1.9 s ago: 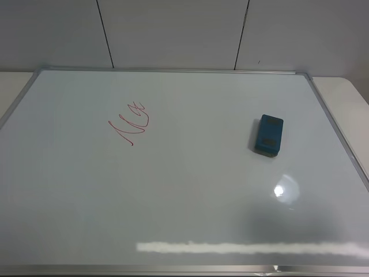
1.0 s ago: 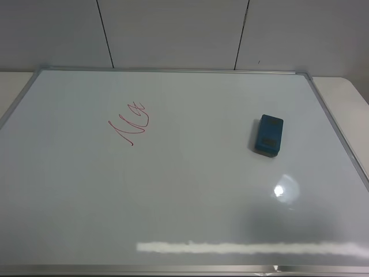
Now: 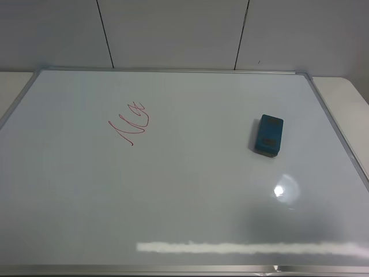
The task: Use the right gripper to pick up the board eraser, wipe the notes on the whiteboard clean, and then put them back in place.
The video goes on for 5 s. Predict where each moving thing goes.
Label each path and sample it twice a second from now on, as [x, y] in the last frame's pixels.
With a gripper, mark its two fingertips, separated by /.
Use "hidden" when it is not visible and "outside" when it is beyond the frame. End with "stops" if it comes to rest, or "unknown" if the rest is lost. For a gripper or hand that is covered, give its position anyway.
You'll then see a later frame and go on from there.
black robot gripper: outside outside outside outside outside outside [348, 91]/[368, 117] [326, 89]/[362, 114] [296, 93]/[335, 117] [265, 97]/[308, 121] [250, 109]/[296, 128]

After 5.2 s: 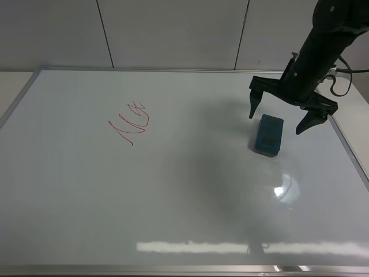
blue board eraser: [269, 135] [269, 135] [269, 135] [269, 135] [269, 135] [269, 135] [269, 135] [271, 136] [276, 139] [280, 135] [276, 117]
black robot gripper: [250, 118]/[297, 134] [248, 122]/[294, 137] [246, 127]/[290, 141] [245, 130]/[288, 144] [247, 130]/[290, 143] [248, 130]/[291, 143] [248, 129]/[290, 142] [252, 130]/[289, 141] [264, 134]/[289, 141] [267, 132]/[292, 134] [263, 118]/[286, 113]

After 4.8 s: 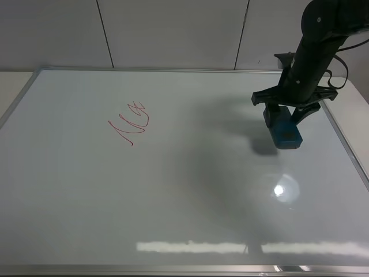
blue board eraser: [283, 127] [266, 103] [237, 112] [215, 108] [195, 103] [179, 104] [167, 114] [151, 114] [144, 117] [143, 116] [147, 112]
black robot gripper: [269, 127]/[293, 124] [253, 105]/[275, 97] [225, 116]/[242, 103] [204, 113]/[219, 100] [183, 108]/[198, 95] [167, 110]/[182, 96] [156, 120]/[172, 106] [139, 119]/[156, 107] [133, 122]/[150, 110] [132, 121]/[148, 109] [137, 117]/[153, 105]

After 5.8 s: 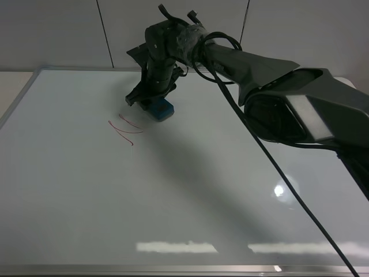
blue board eraser: [155, 105] [135, 114] [104, 139] [109, 145] [144, 124] [155, 113] [145, 111] [135, 109] [116, 127] [117, 138] [125, 133]
black robot gripper: [145, 110]/[160, 99] [123, 119]/[140, 107] [90, 147]/[108, 132] [95, 153]/[113, 137] [133, 132]/[150, 118] [146, 121]/[162, 107] [135, 119]/[152, 106] [125, 117]/[141, 104] [106, 138]/[119, 120] [106, 150]/[120, 132] [114, 142]/[131, 127]

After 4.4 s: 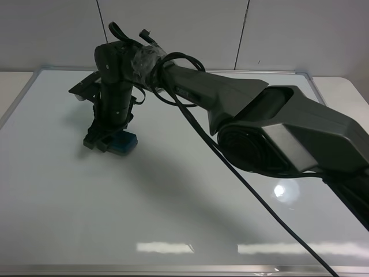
blue board eraser: [115, 139] [124, 136] [130, 126] [136, 117] [142, 107] [129, 103] [126, 100] [138, 92] [124, 95] [115, 97] [127, 94]
black robot gripper: [104, 151]/[117, 133] [112, 145]/[129, 129] [119, 135]/[136, 120] [126, 124]/[143, 111] [133, 114]/[149, 102] [121, 111]/[135, 98] [120, 109]/[133, 94] [132, 101]/[144, 87] [118, 106]/[130, 91] [109, 110]/[121, 94] [120, 106]/[132, 91]

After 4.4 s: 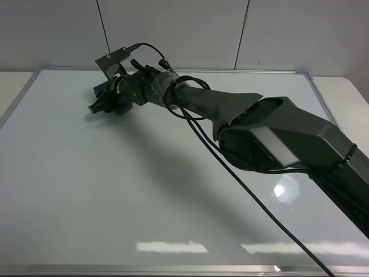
blue board eraser: [113, 98] [125, 95] [136, 92] [146, 83] [153, 48] [163, 26] [193, 49] [226, 93] [231, 119] [246, 125] [246, 131]
black robot gripper: [107, 110]/[118, 94] [118, 107]/[130, 91] [129, 104]/[142, 89] [138, 95]/[152, 80] [141, 65]/[158, 48] [149, 46]/[169, 28] [178, 71]/[198, 52] [210, 109]/[232, 91] [222, 131]/[238, 113] [239, 136]/[253, 118] [240, 141]/[252, 123]

